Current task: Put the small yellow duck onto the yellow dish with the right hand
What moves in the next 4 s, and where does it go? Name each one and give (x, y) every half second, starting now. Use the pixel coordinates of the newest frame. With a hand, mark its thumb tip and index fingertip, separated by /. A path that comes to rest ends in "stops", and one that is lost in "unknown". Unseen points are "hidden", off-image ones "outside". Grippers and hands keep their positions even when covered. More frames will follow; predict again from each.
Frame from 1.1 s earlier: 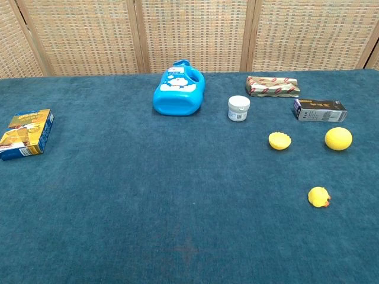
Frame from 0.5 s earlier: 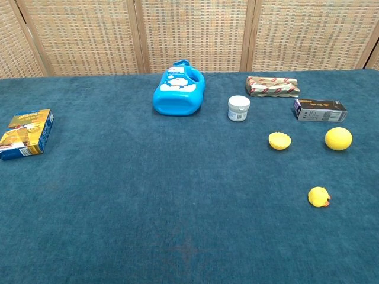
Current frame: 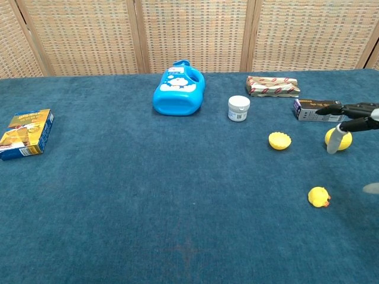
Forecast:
small yellow duck: (319, 197) (319, 197) (320, 198) (322, 196) (314, 153) (299, 128) (285, 131) (282, 138) (280, 138)
right robot hand: (364, 189)/(331, 152) (338, 200)/(313, 176) (331, 208)/(310, 188) (327, 205)/(311, 190) (318, 161)/(304, 146) (302, 134)/(290, 122) (289, 138)/(277, 126) (291, 144)/(271, 123) (293, 140)/(263, 104)

